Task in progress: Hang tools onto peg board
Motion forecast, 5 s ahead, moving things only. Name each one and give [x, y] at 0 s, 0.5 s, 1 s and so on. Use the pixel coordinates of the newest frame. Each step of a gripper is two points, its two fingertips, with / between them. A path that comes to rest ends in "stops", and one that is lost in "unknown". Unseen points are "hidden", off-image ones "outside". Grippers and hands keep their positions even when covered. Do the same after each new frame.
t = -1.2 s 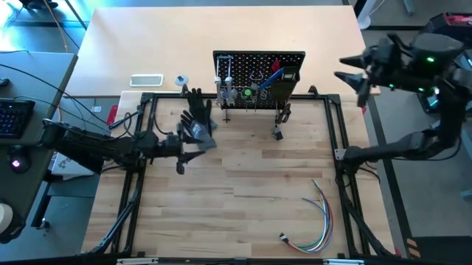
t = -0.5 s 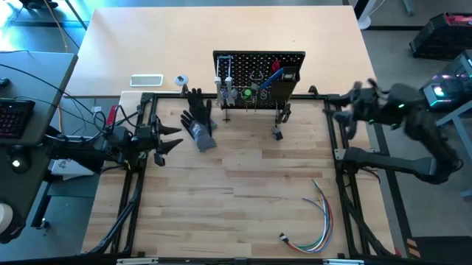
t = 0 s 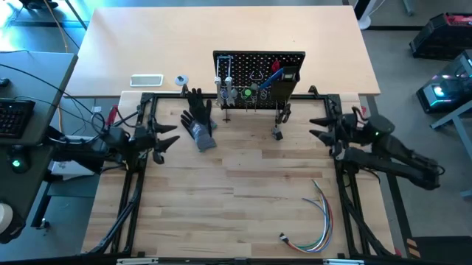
robot's right gripper: [309, 129]/[309, 120] [304, 139]/[304, 130] [298, 148]/[298, 140] stops

